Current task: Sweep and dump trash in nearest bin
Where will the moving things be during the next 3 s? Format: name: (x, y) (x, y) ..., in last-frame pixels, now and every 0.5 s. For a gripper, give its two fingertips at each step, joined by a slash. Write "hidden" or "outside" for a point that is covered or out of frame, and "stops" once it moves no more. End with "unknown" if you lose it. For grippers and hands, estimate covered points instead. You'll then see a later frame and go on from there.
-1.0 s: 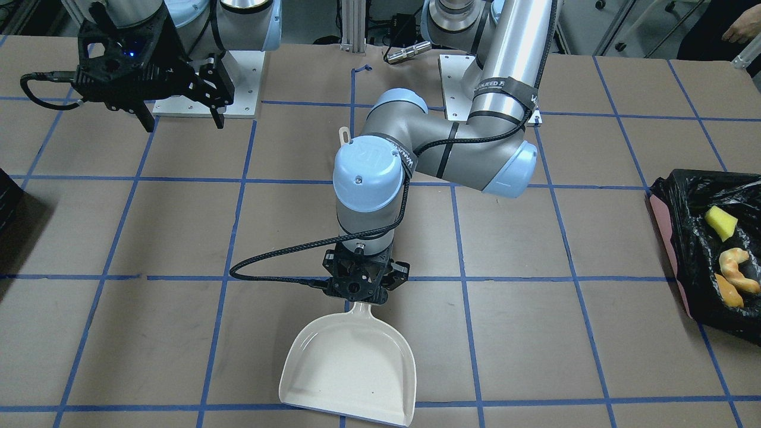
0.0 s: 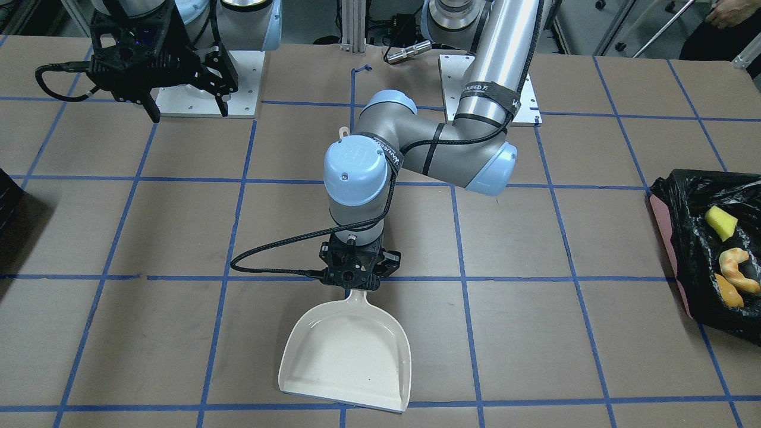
robot's left gripper: (369, 280)/(353, 278) (366, 277)/(349, 275) (374, 273)/(338, 269) (404, 269)/(355, 265) (469, 216)/(416, 213) (487, 137)/(432, 133) (530, 157)/(470, 155)

